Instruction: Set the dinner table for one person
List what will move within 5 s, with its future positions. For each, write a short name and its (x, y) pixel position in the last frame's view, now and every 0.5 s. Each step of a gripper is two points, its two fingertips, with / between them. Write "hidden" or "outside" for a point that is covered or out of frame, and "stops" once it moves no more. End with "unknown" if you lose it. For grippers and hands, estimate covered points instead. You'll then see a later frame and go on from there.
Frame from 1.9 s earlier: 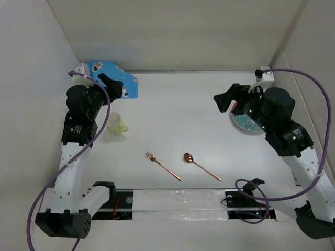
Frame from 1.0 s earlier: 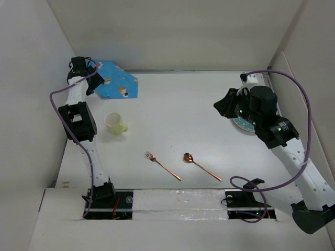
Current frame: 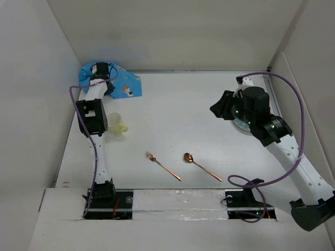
blue patterned placemat: (112, 82) (144, 82) (177, 98) (186, 102) (186, 102) (178, 89) (187, 72) (191, 100) (194, 98) (198, 98) (193, 100)
robot's left gripper: (109, 94)/(110, 93) (159, 87)/(160, 87) (178, 109)/(187, 111) (150, 103)/(163, 100) (153, 104)/(164, 101) (148, 89)/(160, 85) (132, 80)/(144, 75) (168, 115)/(180, 116) (162, 117)/(175, 112) (170, 109)/(174, 107) (162, 93)/(163, 92)
robot's right gripper: (210, 107)/(216, 107) (212, 108)/(212, 108) (213, 110)/(224, 114) (212, 120)/(221, 125) (215, 118)/(217, 119) (199, 88)/(199, 88) (230, 28)/(230, 28) (228, 80)/(228, 80) (229, 72)/(229, 72) stops

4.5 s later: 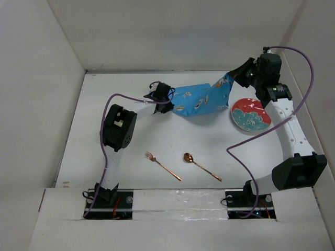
blue patterned placemat: (198, 98) (193, 100) (188, 102) (184, 104) (185, 104) (185, 105) (186, 104) (188, 104) (188, 102) (184, 84) (179, 65)
robot's left gripper: (171, 109)/(173, 108) (160, 89)/(161, 88) (147, 42)/(150, 41) (148, 99)/(154, 99) (150, 121)/(159, 120) (146, 122)/(155, 119) (145, 122)/(153, 118) (146, 118)/(150, 116) (147, 117)/(148, 117) (137, 51)/(138, 50) (118, 46)/(119, 45)
robot's right gripper: (229, 73)/(229, 73) (230, 74)/(230, 74) (230, 85)/(230, 85) (223, 94)/(223, 94) (223, 93)/(223, 93) (223, 99)/(223, 99) (226, 99)/(226, 99) (230, 99)/(230, 99) (231, 98)/(231, 98) (240, 61)/(240, 61) (236, 35)/(236, 35)

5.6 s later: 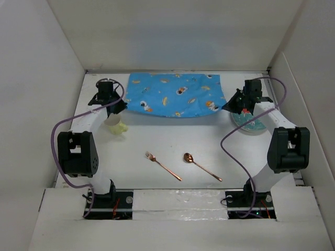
blue patterned placemat: (176, 95) (176, 103) (178, 106) (178, 110) (178, 112) (178, 115) stops
red and teal plate: (251, 115) (251, 115) (251, 115) (251, 115) (251, 115) (251, 115) (251, 115) (251, 115) (253, 113) (254, 110) (243, 99)
robot's left gripper: (125, 107)/(127, 106) (126, 116)/(128, 115) (126, 119)/(128, 119) (129, 124)/(130, 124) (129, 123)/(135, 121) (144, 93)/(145, 93) (161, 104)/(168, 105) (157, 106)/(165, 107) (157, 105)/(164, 105) (154, 103)/(161, 103) (150, 95)/(158, 95)
robot's right gripper: (223, 107)/(223, 107) (224, 120)/(224, 120) (226, 124)/(226, 124) (227, 133)/(227, 133) (227, 132)/(232, 135) (256, 118)/(257, 119) (259, 125)/(260, 134) (253, 126)/(253, 135) (252, 127)/(251, 130) (259, 119)/(259, 119) (251, 107)/(251, 107)

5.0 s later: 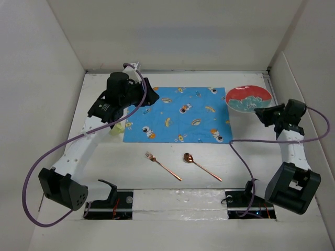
red and teal plate: (249, 99) (177, 95) (173, 103) (172, 112) (173, 115) stops
pale yellow mug: (113, 123) (113, 123) (113, 123) (113, 123) (113, 123) (113, 123) (113, 123) (113, 123) (114, 122) (122, 118) (191, 64)
robot's left gripper: (151, 96)/(158, 96) (141, 95)/(149, 95) (130, 95)/(139, 94) (130, 96)/(139, 95) (128, 94)/(138, 94) (127, 80)/(129, 80) (126, 94)/(131, 93) (108, 98)/(114, 96) (104, 102)/(111, 100) (102, 101)/(109, 99) (123, 108)/(134, 105)
robot's right gripper: (255, 109)/(255, 109) (192, 100)/(192, 100) (186, 108)/(187, 108) (185, 116)/(186, 117) (187, 117)/(192, 122) (189, 110)/(189, 110) (127, 124)/(135, 121) (113, 128)/(123, 123) (115, 129)/(121, 126) (120, 127)/(122, 126) (184, 72)/(186, 73)

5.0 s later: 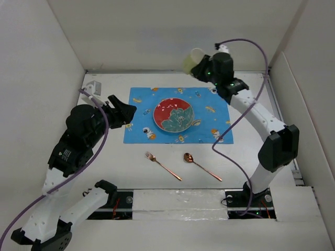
pale yellow mug: (194, 61) (215, 80) (216, 87) (215, 89) stops
copper spoon: (202, 167) (202, 167) (202, 167) (202, 167) (202, 167) (202, 167) (201, 167) (199, 168) (192, 167) (198, 129) (200, 116)
robot's left gripper: (125, 109)/(136, 106) (135, 111)/(146, 109) (138, 109)/(149, 108) (139, 111)/(149, 110) (137, 109)/(146, 108) (138, 109)/(147, 108) (138, 109)/(147, 108) (137, 109)/(146, 108) (138, 109)/(147, 108) (139, 107)/(148, 106) (140, 107)/(149, 106)
robot's right gripper: (191, 70)/(193, 71) (215, 84)/(217, 85) (215, 91)/(217, 91) (211, 94)/(219, 96) (219, 91)/(219, 91) (202, 149)/(208, 149) (198, 168)/(208, 167) (198, 170)/(201, 170) (193, 171)/(193, 171) (196, 132)/(196, 132) (201, 118)/(201, 118)

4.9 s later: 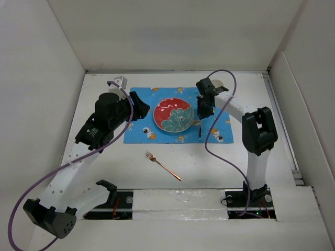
copper fork: (163, 166) (163, 166) (163, 166) (163, 166) (163, 166) (153, 160) (143, 124) (142, 117) (144, 114) stops
robot's left gripper: (140, 107)/(149, 106) (141, 107)/(150, 106) (142, 107)/(149, 106) (140, 105)/(144, 105) (135, 106)/(141, 106) (131, 107)/(137, 106) (128, 107)/(134, 105) (106, 103)/(115, 99) (108, 107)/(118, 103) (109, 109)/(120, 105) (115, 98)/(129, 94)
robot's right gripper: (202, 118)/(202, 118) (201, 116)/(201, 116) (202, 114)/(202, 114) (172, 160)/(180, 157) (161, 168)/(166, 165) (149, 160)/(149, 160) (140, 120)/(140, 120) (141, 113)/(141, 113) (146, 110)/(146, 110) (142, 109)/(149, 111) (159, 88)/(171, 89)

